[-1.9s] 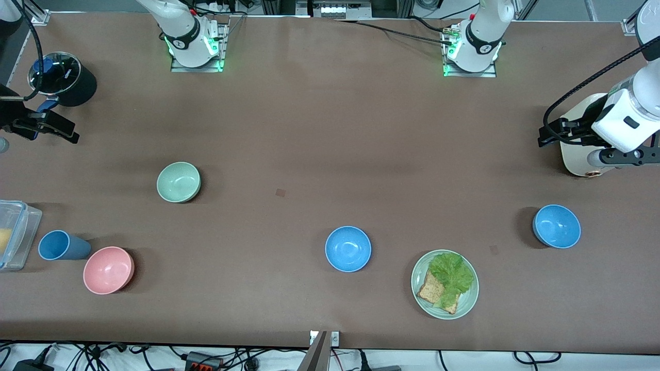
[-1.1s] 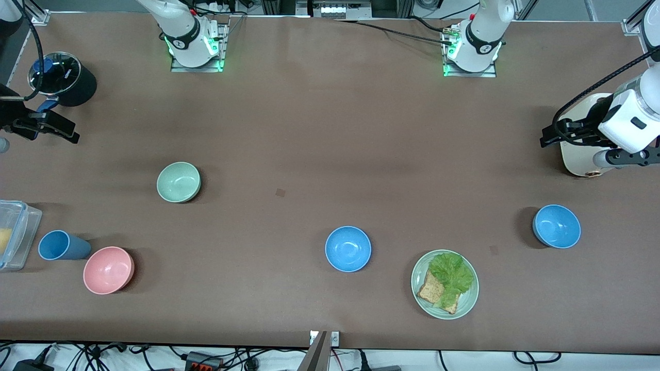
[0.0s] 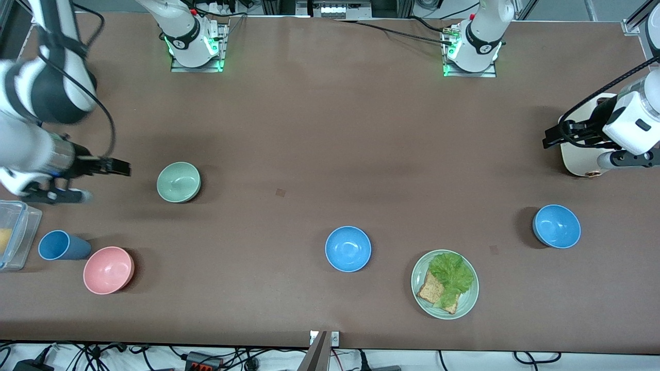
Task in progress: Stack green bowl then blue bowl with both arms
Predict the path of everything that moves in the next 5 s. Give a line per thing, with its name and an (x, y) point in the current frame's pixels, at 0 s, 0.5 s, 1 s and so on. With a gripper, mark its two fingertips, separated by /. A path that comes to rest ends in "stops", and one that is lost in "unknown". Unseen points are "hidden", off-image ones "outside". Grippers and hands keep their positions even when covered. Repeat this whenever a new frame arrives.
green bowl: (178, 182) (178, 182) (180, 182) (181, 181) (247, 169) (312, 157) (333, 147) stops
blue bowl: (557, 227) (557, 227) (557, 227) (557, 227) (557, 227) (557, 227) (557, 227) (557, 227) (544, 218) (520, 206) (463, 191)
robot's left gripper: (545, 145)/(583, 143) (545, 146)/(582, 144) (541, 149)/(578, 147) (539, 159)/(573, 156) (557, 202)/(587, 204) (568, 219)/(597, 227) (565, 219)/(594, 227) (563, 221)/(581, 227) (566, 226)/(567, 227) (544, 214)/(545, 214) (477, 191)/(478, 191)
robot's right gripper: (93, 171)/(127, 172) (132, 182)/(161, 182) (151, 181)/(169, 181) (161, 181)/(162, 181) (209, 181)/(210, 181) (289, 156)/(290, 156) (316, 144)/(317, 144) (313, 147)/(322, 147) (264, 158)/(296, 162) (181, 185)/(215, 192) (113, 191)/(149, 198)

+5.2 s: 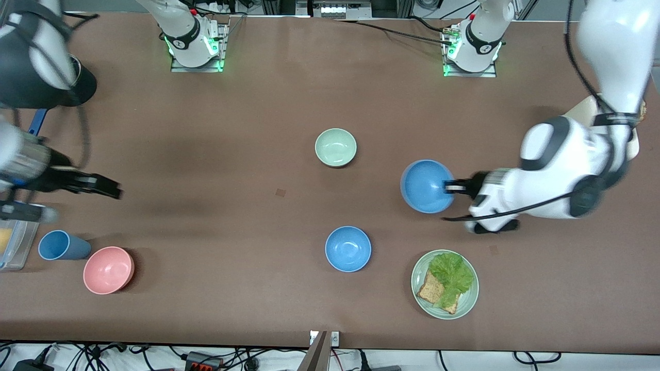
blue bowl: (427, 187) (367, 174) (342, 156) (334, 144) stops
robot's left gripper: (442, 184)/(444, 184) (378, 168)/(379, 167) (359, 148)/(360, 148) (350, 139)/(351, 139) (352, 138)/(353, 138) (350, 138)/(352, 138) (352, 143)/(358, 141) (364, 150)/(373, 147) (393, 166)/(405, 163) (446, 180)/(463, 180) (511, 190)/(538, 195)
robot's right gripper: (77, 189)/(114, 194) (15, 167)/(56, 171) (20, 161)/(61, 164) (32, 152)/(72, 154) stops

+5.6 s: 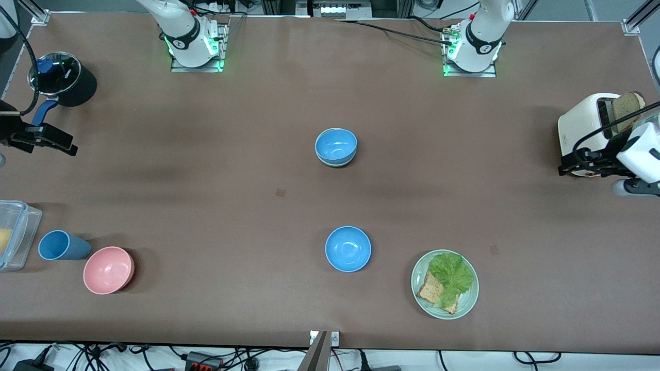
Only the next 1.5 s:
robot's left gripper: (561, 172)/(599, 174) (551, 169)/(589, 173) (550, 166)/(588, 169) (550, 164)/(588, 165)

